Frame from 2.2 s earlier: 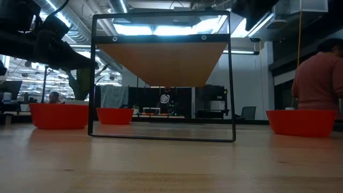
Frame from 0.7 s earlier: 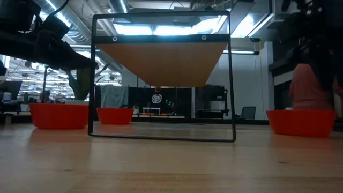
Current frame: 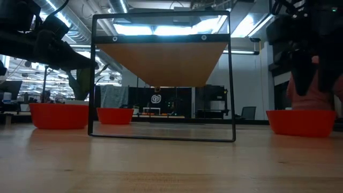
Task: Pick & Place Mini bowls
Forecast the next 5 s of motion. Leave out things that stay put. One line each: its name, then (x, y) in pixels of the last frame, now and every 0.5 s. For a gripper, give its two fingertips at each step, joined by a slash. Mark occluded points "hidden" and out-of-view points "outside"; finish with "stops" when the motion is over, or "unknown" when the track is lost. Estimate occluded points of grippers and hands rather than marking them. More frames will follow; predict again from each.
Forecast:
red mini bowl: (301, 123) (301, 123) (301, 123) (300, 123) (304, 122) (300, 114) (278, 79) (242, 44) (206, 35) (181, 36) (173, 41)
robot's right gripper: (317, 85)/(297, 89) (324, 101)/(302, 102) (331, 119)/(309, 116) (327, 125)/(312, 122) (317, 123)/(316, 123) (308, 112)/(308, 112) (282, 71)/(282, 71) (245, 33)/(244, 33) (210, 30)/(210, 30) (194, 37)/(194, 37) (187, 43)/(187, 43)

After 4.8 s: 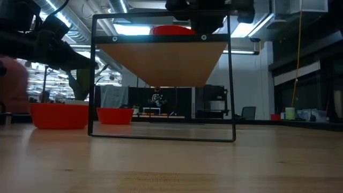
red mini bowl: (174, 41) (172, 40) (169, 38) (167, 39) (166, 42) (164, 44) stops
robot's right gripper: (189, 43)/(189, 43) (187, 43)/(187, 42) (179, 39)/(178, 39) (183, 40)/(180, 39) (186, 40)/(178, 38) (194, 16)/(186, 15) outside/(218, 3) (236, 25)/(230, 28) (227, 45)/(224, 46) (227, 52)/(224, 53) (240, 39)/(239, 40)

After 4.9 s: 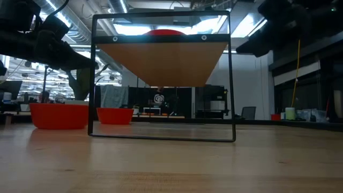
robot's right gripper: (237, 41)/(236, 43) (250, 45)/(250, 45) (259, 36)/(259, 37) (265, 31)/(265, 31) (269, 33)/(269, 33) (272, 30)/(272, 30) (273, 32)/(273, 32) (274, 38)/(273, 38) (274, 46)/(274, 46) stops

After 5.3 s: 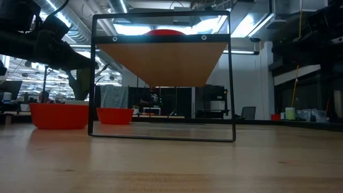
robot's left gripper: (96, 65)/(96, 65) (96, 65)/(96, 65) (98, 54)/(98, 54) (98, 33)/(98, 33) (97, 22)/(97, 19) (103, 22)/(101, 16) (111, 23)/(110, 19) (115, 29)/(115, 28) (110, 47)/(108, 47) (109, 56)/(105, 58) (107, 73)/(101, 73)

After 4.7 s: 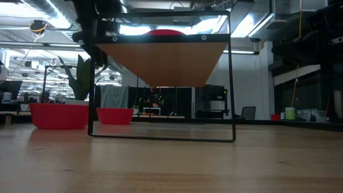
red mini bowl: (115, 116) (115, 116) (115, 116) (115, 116) (115, 116) (115, 116) (115, 116) (114, 116) (113, 116) (111, 116) (106, 115)
robot's left gripper: (106, 66)/(101, 67) (107, 78)/(101, 78) (109, 89)/(102, 88) (110, 92)/(103, 91) (109, 97)/(102, 96) (108, 105)/(100, 107) (106, 111)/(97, 114) (103, 117)/(93, 120) (101, 117)/(95, 119) (98, 117)/(95, 118) (96, 118)/(96, 118)

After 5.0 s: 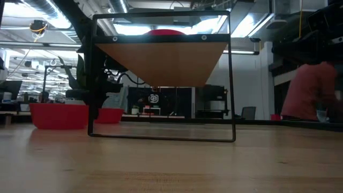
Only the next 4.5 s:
red mini bowl: (106, 115) (106, 113) (108, 102) (109, 89) (107, 75) (110, 58) (123, 31) (137, 16) (156, 10) (164, 13)
robot's left gripper: (96, 118)/(96, 118) (97, 115)/(97, 115) (100, 104)/(100, 104) (99, 90)/(99, 90) (99, 77)/(98, 77) (101, 62)/(101, 62) (117, 32)/(117, 32) (127, 17)/(127, 17) (140, 8)/(139, 8) (143, 15)/(143, 15)

